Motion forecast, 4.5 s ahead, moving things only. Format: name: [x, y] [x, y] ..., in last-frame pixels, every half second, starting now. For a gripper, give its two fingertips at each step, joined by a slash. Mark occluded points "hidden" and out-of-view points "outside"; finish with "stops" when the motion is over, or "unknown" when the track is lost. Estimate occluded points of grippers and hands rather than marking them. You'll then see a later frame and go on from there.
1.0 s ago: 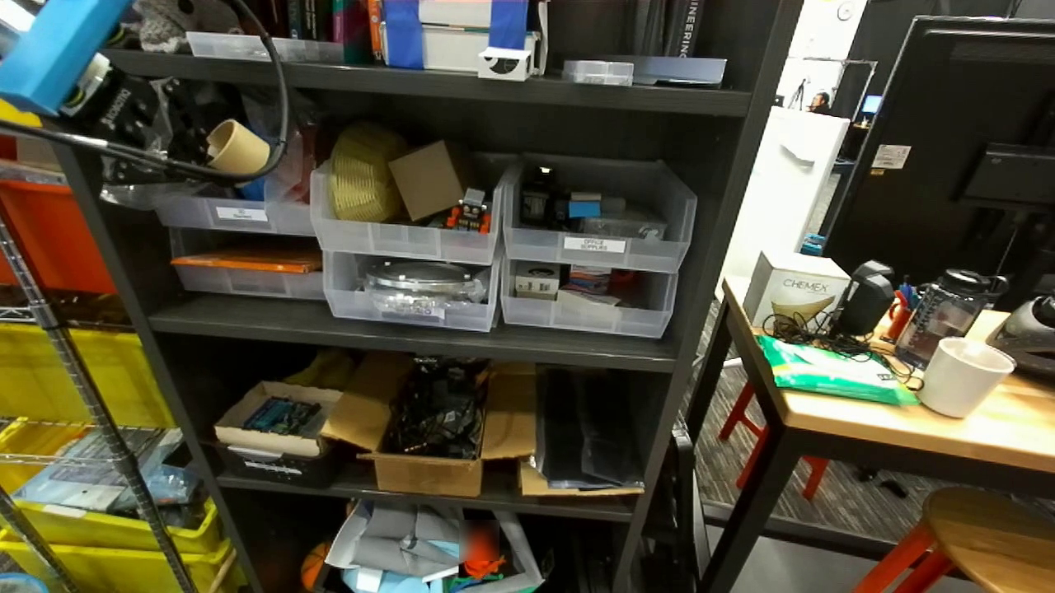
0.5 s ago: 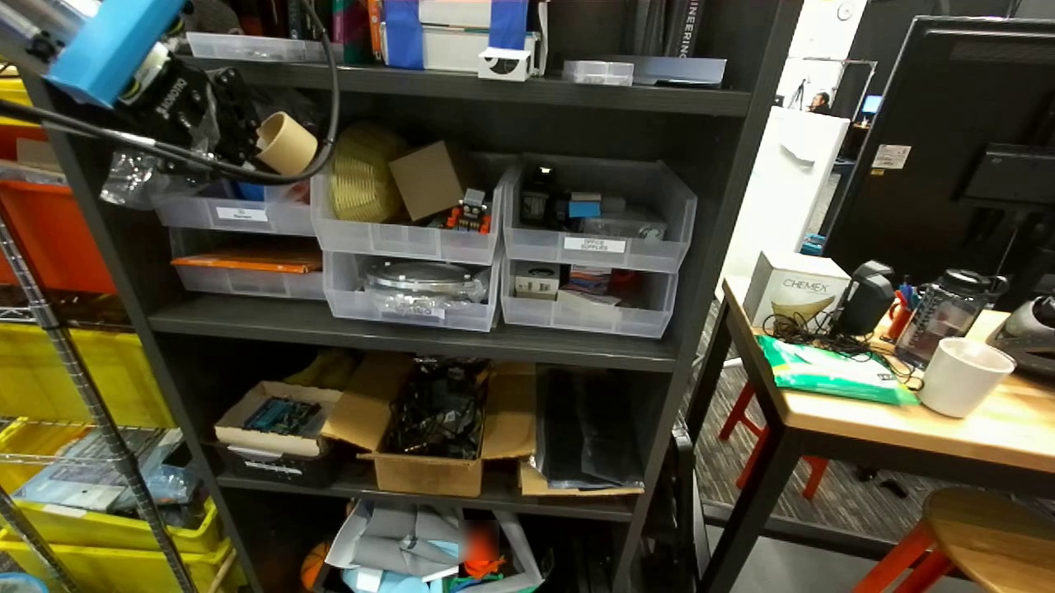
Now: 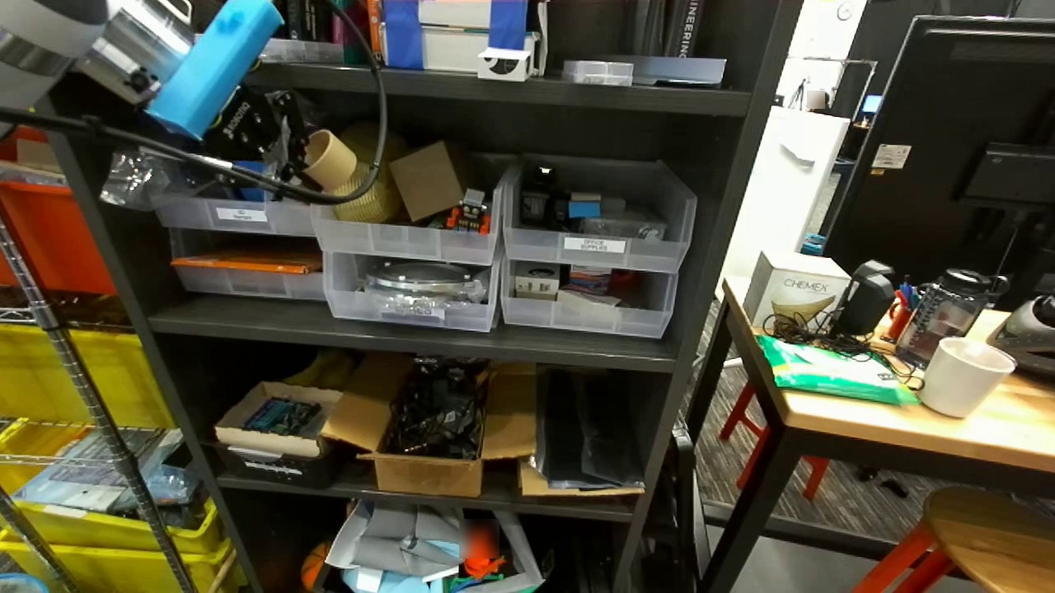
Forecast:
tan cardboard tube roll: [330, 160] [341, 175] [356, 183] [368, 183] [374, 182] [384, 207] [396, 231] stops
robot gripper: [331, 147]/[310, 175] [344, 162]/[323, 188] [359, 169]/[338, 196] [371, 168]/[350, 196] [377, 167]/[356, 195] [385, 161]/[357, 203] [385, 158]/[351, 218] [369, 172]/[334, 232] [301, 205]/[261, 267] [219, 226]/[180, 298]

